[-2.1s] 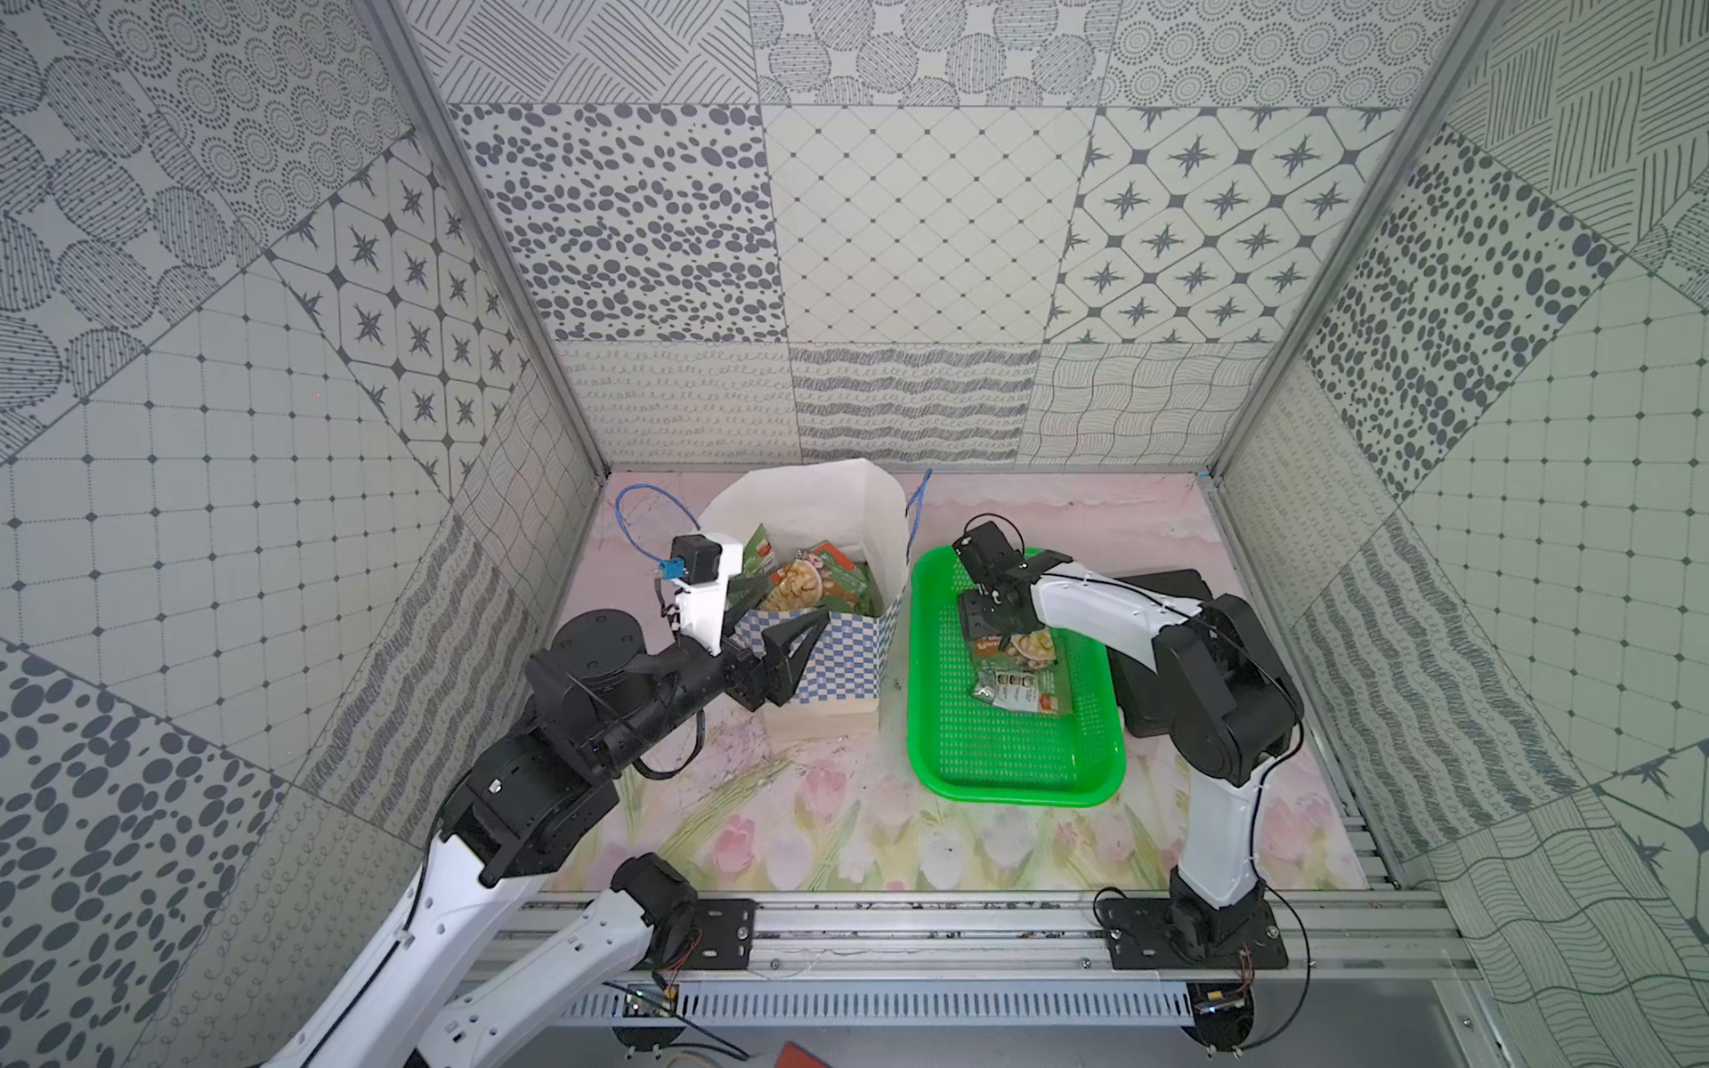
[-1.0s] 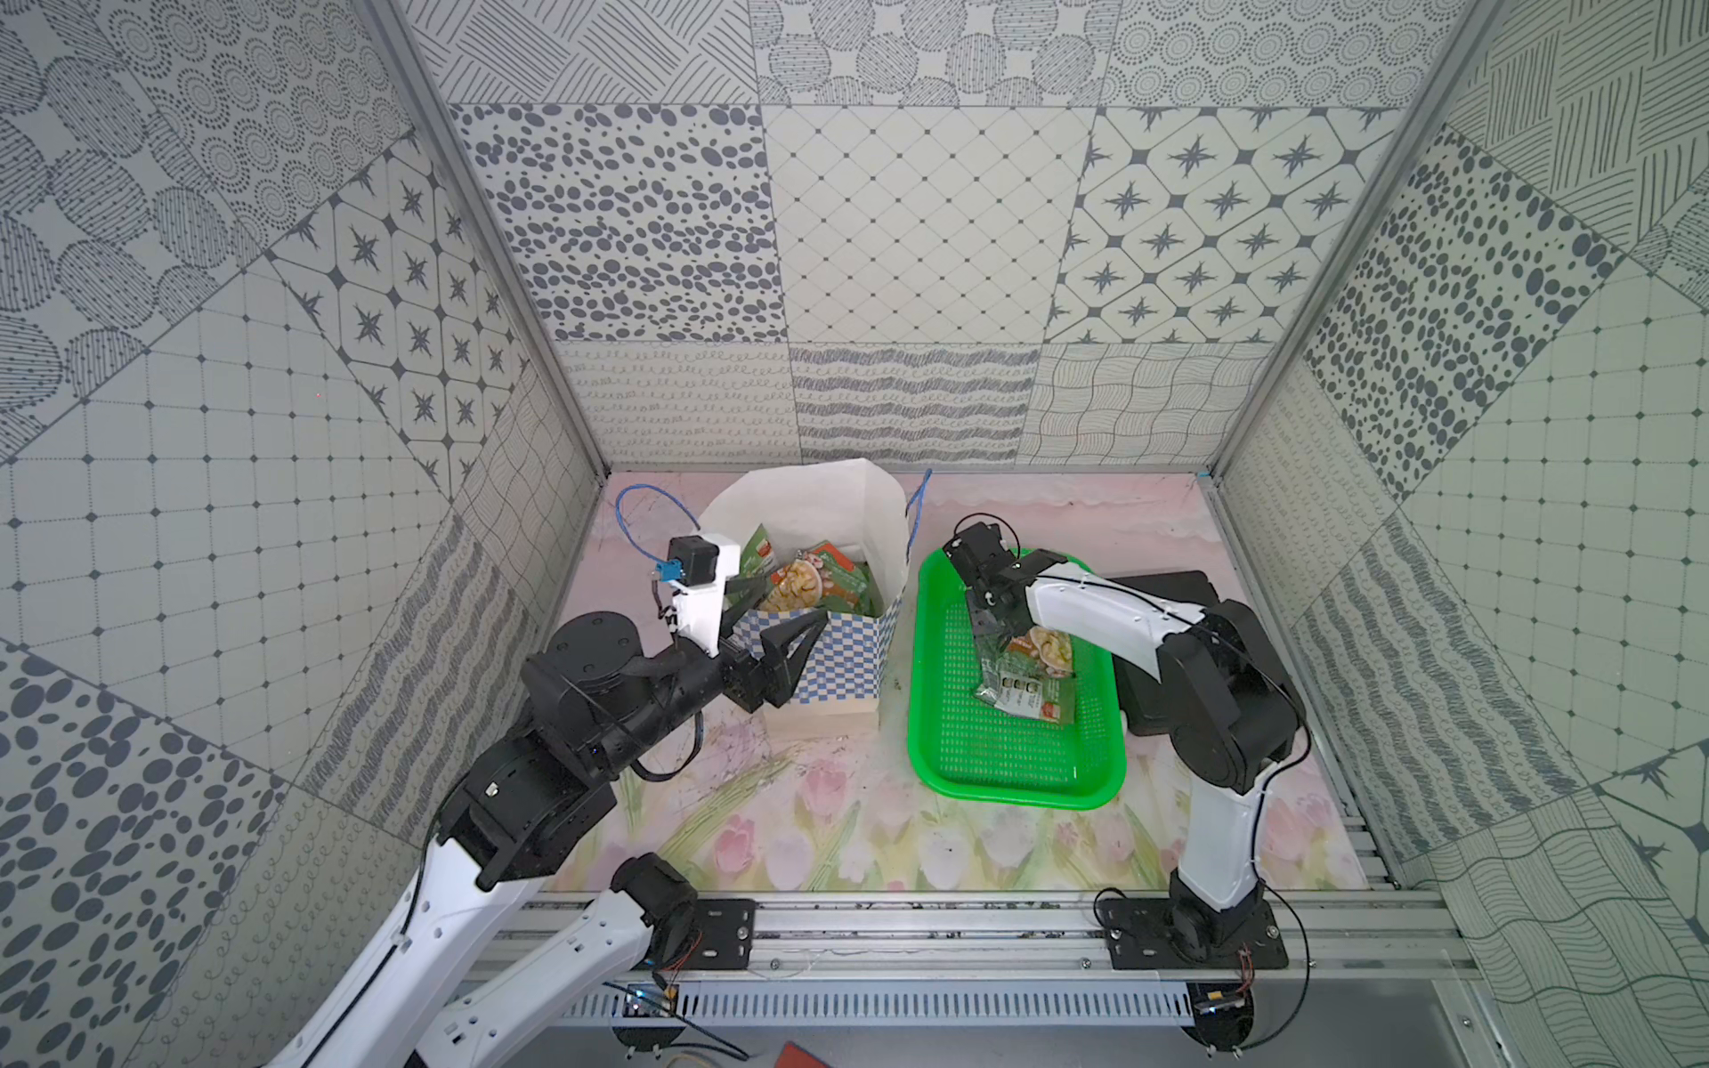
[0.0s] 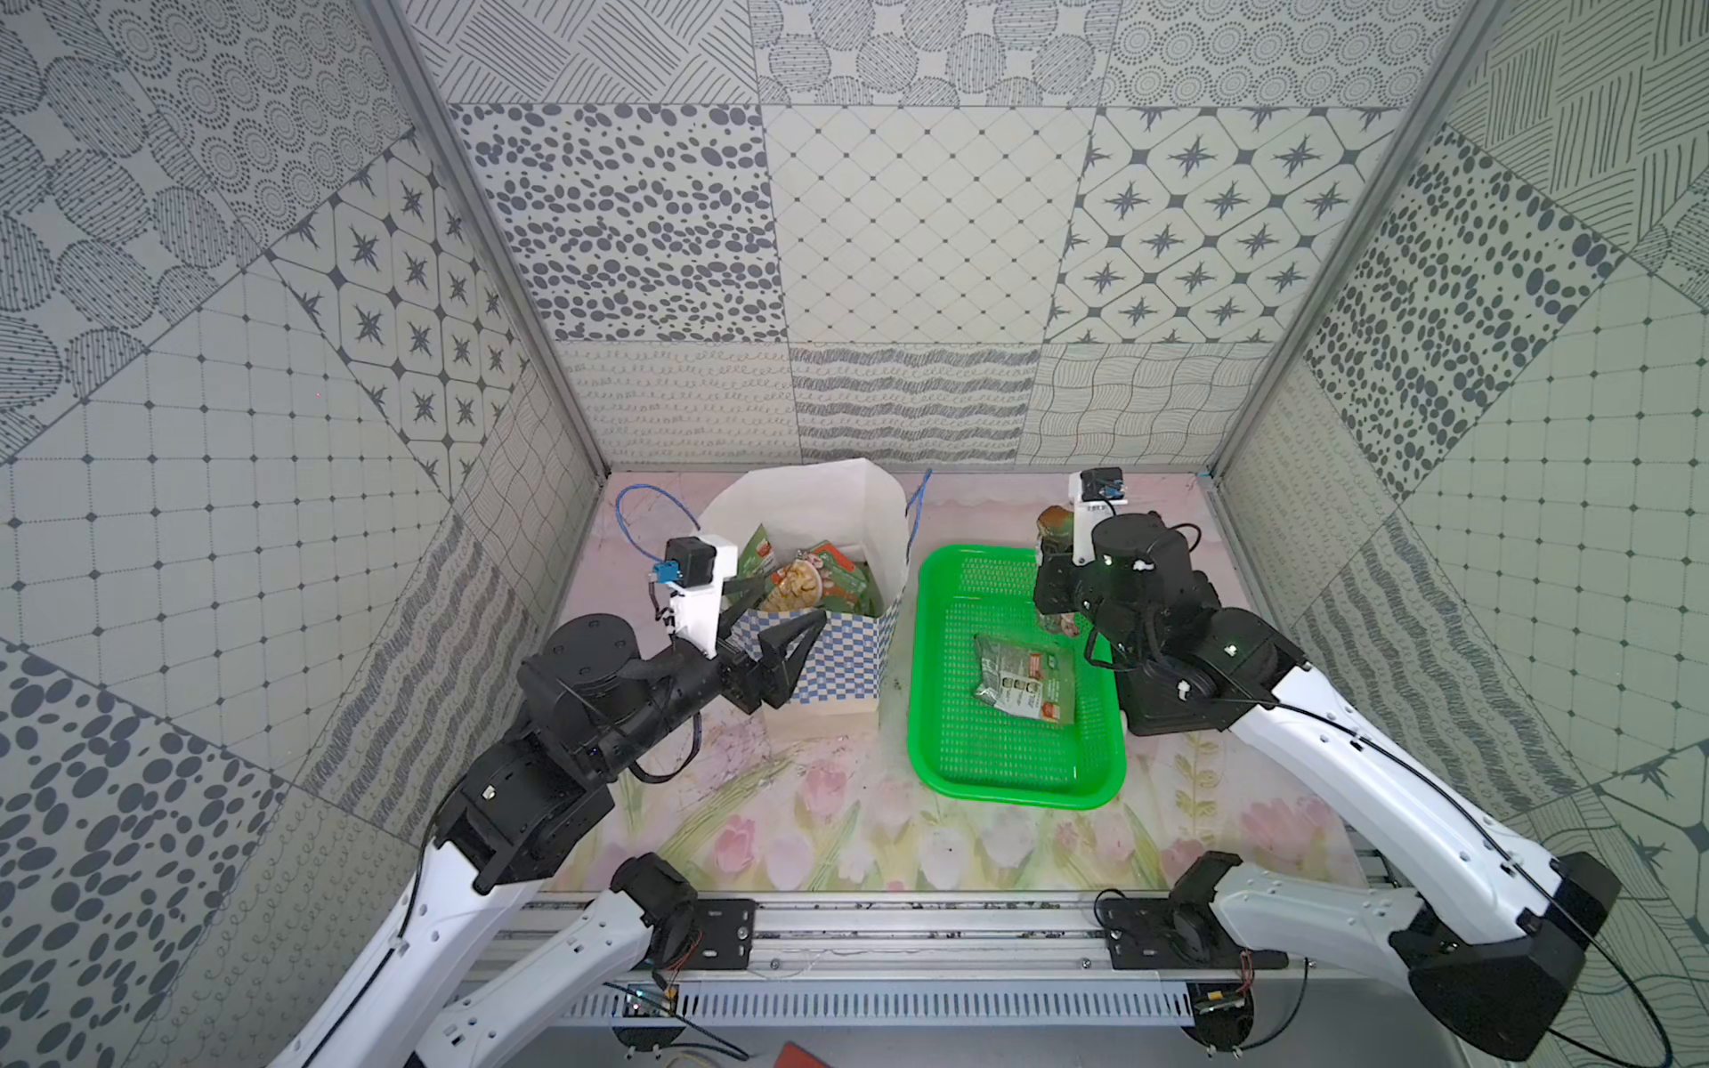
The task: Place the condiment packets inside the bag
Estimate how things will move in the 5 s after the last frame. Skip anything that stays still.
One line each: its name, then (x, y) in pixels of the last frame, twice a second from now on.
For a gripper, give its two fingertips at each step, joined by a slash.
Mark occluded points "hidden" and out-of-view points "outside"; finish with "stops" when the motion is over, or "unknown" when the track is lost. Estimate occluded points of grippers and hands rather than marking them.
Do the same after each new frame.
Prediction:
green and orange condiment packet: (1058, 566) (1017, 497) (889, 446) (798, 467) (823, 502) (830, 567) (828, 582) stops
robot's left gripper: (765, 582)/(824, 615) (763, 582)/(821, 616) (758, 583)/(816, 617) (752, 580)/(811, 615) (745, 579)/(805, 615) (750, 579)/(810, 614) (767, 579)/(832, 621) (835, 580)/(893, 622) (959, 621)/(1028, 672) (1007, 655)/(1081, 702) (984, 668)/(1048, 698)
robot's right gripper: (1044, 541)/(1046, 541) (1013, 465)/(1014, 465) (888, 409)/(890, 408) (792, 439)/(793, 438) (792, 489)/(794, 489) (815, 498)/(850, 490) (933, 525)/(994, 500) (1064, 608)/(1134, 600) (1140, 620)/(1217, 633) (1182, 623)/(1259, 647) (1184, 623)/(1261, 648)

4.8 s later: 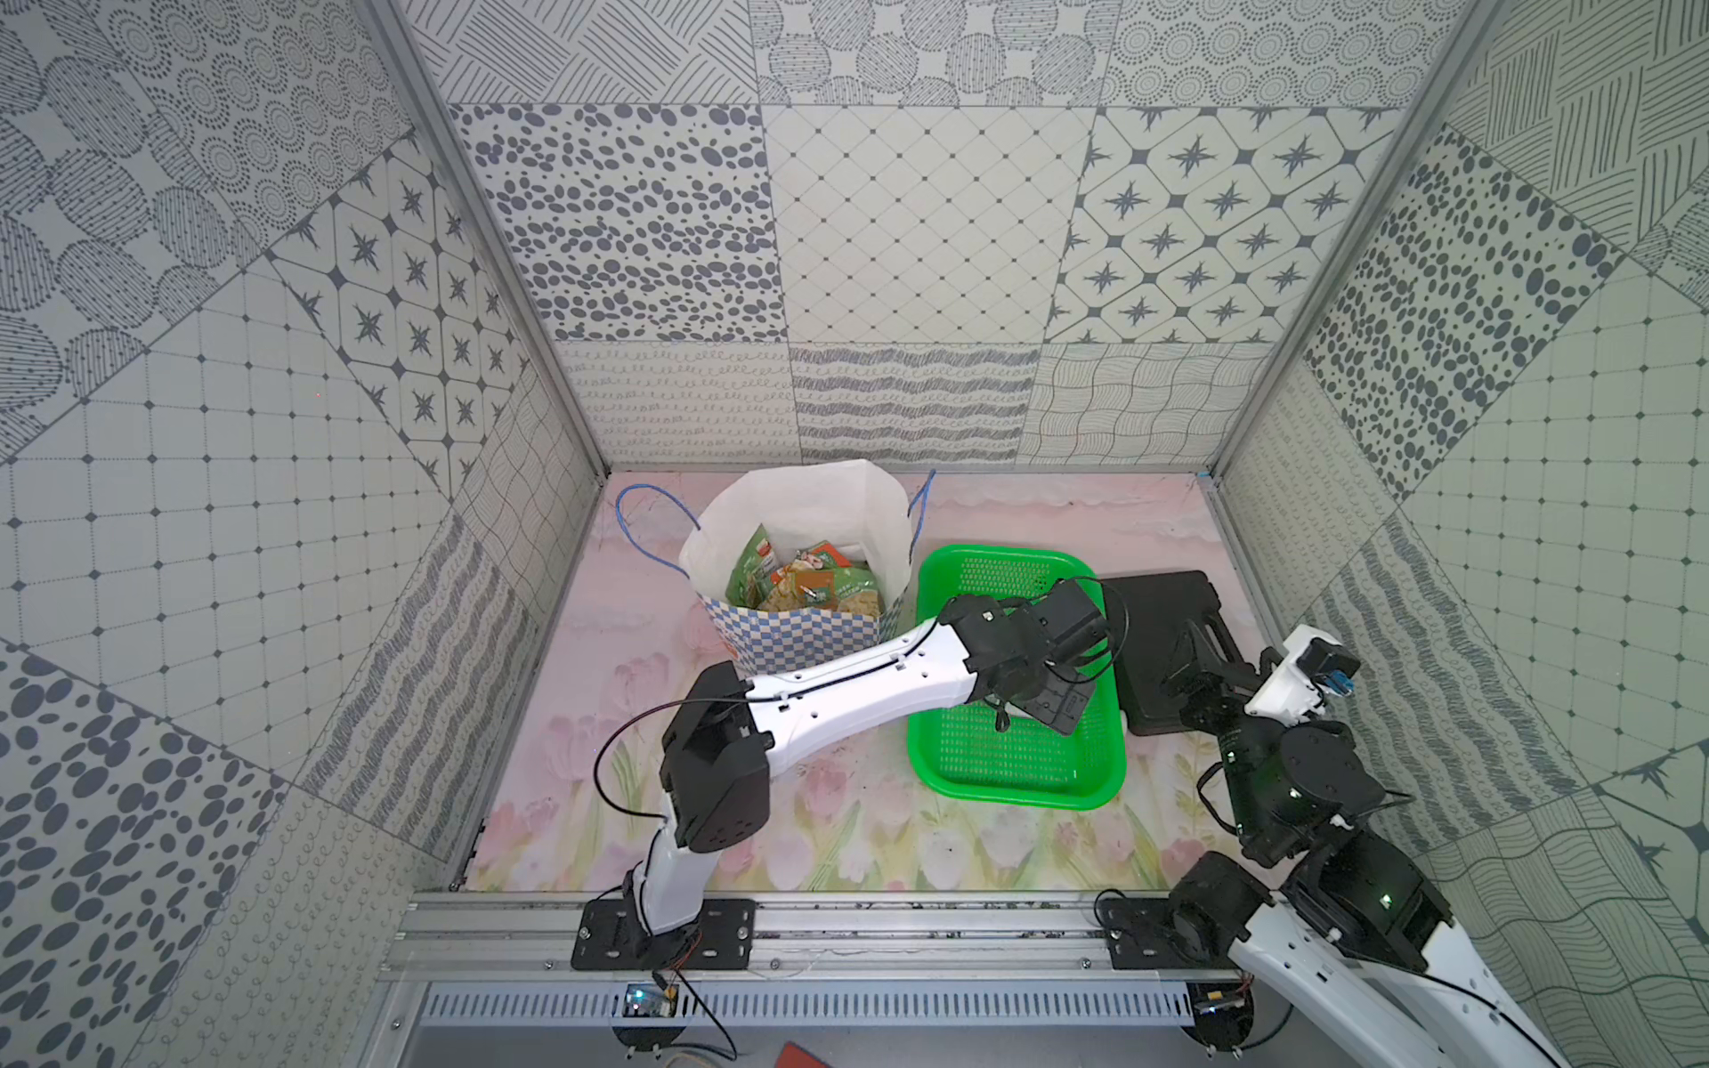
green and white condiment packet: hidden (1028, 684) (1026, 686) (1057, 662) (1086, 635) (1035, 594) (957, 544) (906, 557) (856, 569) (832, 576) (827, 580)
robot's left gripper: (1003, 665)/(1072, 705) (977, 682)/(1021, 699) (989, 704)/(1003, 708) (1022, 689)/(1028, 692) (1027, 660)/(1034, 664) (985, 633)/(992, 638) (905, 572)/(913, 575) (817, 537)/(825, 538) (790, 560)/(797, 561) (797, 594)/(824, 602) (757, 593)/(833, 610)
robot's right gripper: (1184, 623)/(1261, 648) (1183, 623)/(1260, 648) (1182, 622)/(1258, 647) (1180, 622)/(1256, 647) (1179, 622)/(1255, 646) (1180, 621)/(1256, 645) (1171, 622)/(1248, 646) (1172, 621)/(1248, 645) (1168, 621)/(1245, 644) (1163, 619)/(1239, 642) (1132, 625)/(1208, 635)

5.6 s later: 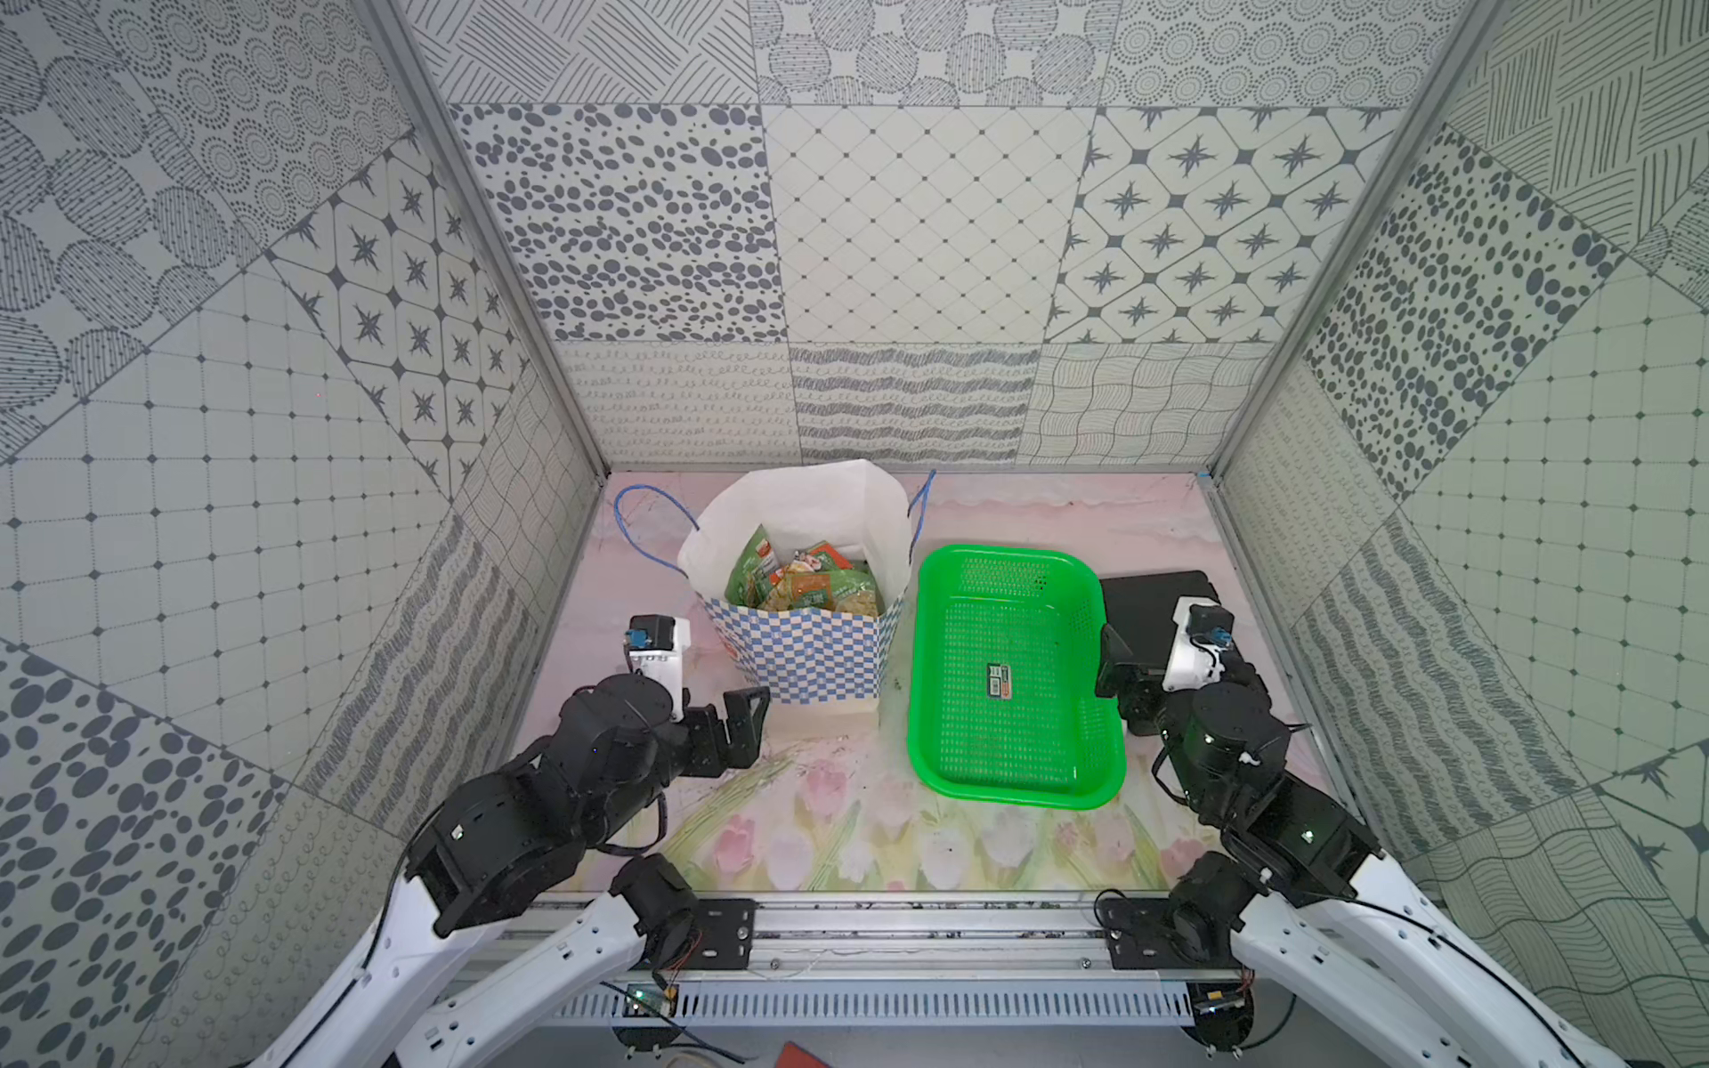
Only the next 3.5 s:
robot's left gripper: (690, 693)/(766, 692) (686, 722)/(756, 706) (656, 721)/(714, 679) (631, 692)/(680, 643) (634, 679)/(680, 634) (674, 651)/(726, 626) (698, 639)/(755, 630) (703, 628)/(763, 626)
robot's right gripper: (1104, 627)/(1182, 629) (1091, 625)/(1169, 620) (1113, 616)/(1188, 621) (1153, 604)/(1221, 625) (1142, 602)/(1207, 622) (1117, 606)/(1181, 618) (1105, 599)/(1168, 606) (1104, 600)/(1168, 607)

